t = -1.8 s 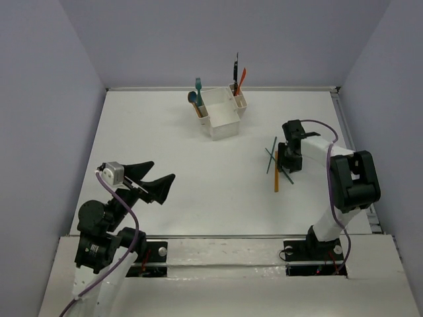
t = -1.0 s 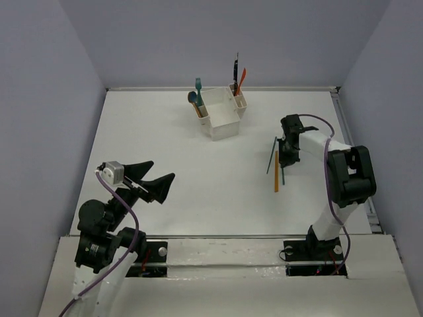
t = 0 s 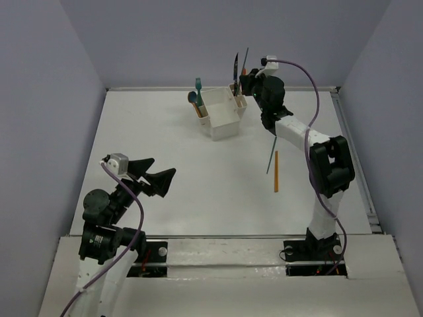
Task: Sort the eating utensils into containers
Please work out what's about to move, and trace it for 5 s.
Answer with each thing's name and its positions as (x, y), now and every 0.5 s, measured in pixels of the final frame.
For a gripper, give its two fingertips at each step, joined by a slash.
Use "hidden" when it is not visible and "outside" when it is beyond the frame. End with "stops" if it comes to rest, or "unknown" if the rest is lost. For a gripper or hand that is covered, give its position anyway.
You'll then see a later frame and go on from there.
teal chopstick: (243, 71) (242, 78) (240, 91) (241, 97) stops
teal chopstick: (272, 155) (272, 155) (272, 155) (272, 155) (272, 155) (272, 155) (272, 155) (268, 142) (264, 125) (253, 92) (246, 80)
right gripper: (240, 79)/(243, 77) (240, 85)/(243, 83) (238, 96)/(242, 93) (246, 99)/(250, 96) (261, 132)/(267, 131) (269, 142)/(277, 143) (271, 141)/(276, 142) (269, 127)/(272, 127) (266, 109)/(268, 107) (255, 76)/(258, 74) (247, 65)/(249, 64)

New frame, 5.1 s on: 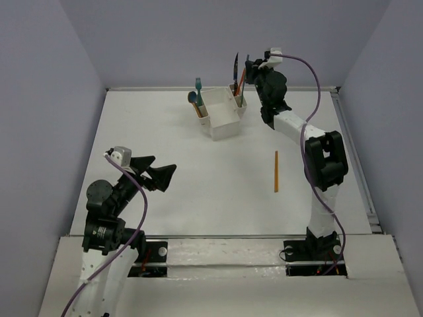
teal chopstick: (245, 79) (242, 84) (241, 96) stops
orange chopstick: (277, 171) (277, 171) (277, 171) (277, 171) (277, 171) (277, 171) (277, 171) (279, 170) (279, 169) (284, 140) (268, 99)
right gripper: (245, 64)/(248, 63) (241, 68)/(245, 66) (238, 77)/(246, 70) (277, 149)/(280, 147) (278, 167)/(282, 168) (276, 168)/(281, 170) (276, 169)/(281, 170) (277, 169)/(280, 170) (277, 166)/(281, 167) (282, 141)/(285, 141) (266, 99)/(269, 98)

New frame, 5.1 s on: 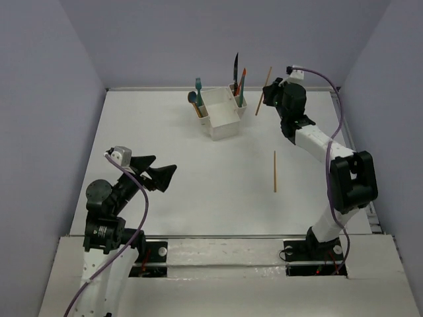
orange chopstick: (264, 91) (247, 73) (241, 87) (244, 100) stops
orange chopstick: (275, 172) (275, 172) (275, 172) (275, 172) (275, 172) (275, 172) (273, 170) (269, 152) (256, 87) (242, 71) (241, 80)
right gripper: (262, 90)/(265, 89) (247, 72)/(249, 71) (240, 87)/(243, 85) (241, 85)/(249, 77) (264, 145)/(273, 147) (268, 165)/(277, 167) (271, 169)/(275, 169) (267, 152)/(270, 152) (254, 89)/(257, 87) (241, 73)/(243, 71) (240, 82)/(243, 80)

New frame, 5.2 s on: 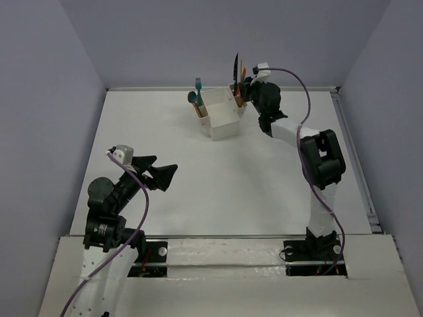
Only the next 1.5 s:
orange chopstick: (241, 83) (241, 96) stops
left gripper: (157, 157)/(178, 165) (154, 156)/(176, 164) (148, 155)/(171, 162) (143, 155)/(167, 160)
right gripper: (239, 85)/(243, 83) (240, 83)/(255, 78) (265, 106)/(286, 102) (280, 145)/(299, 142)

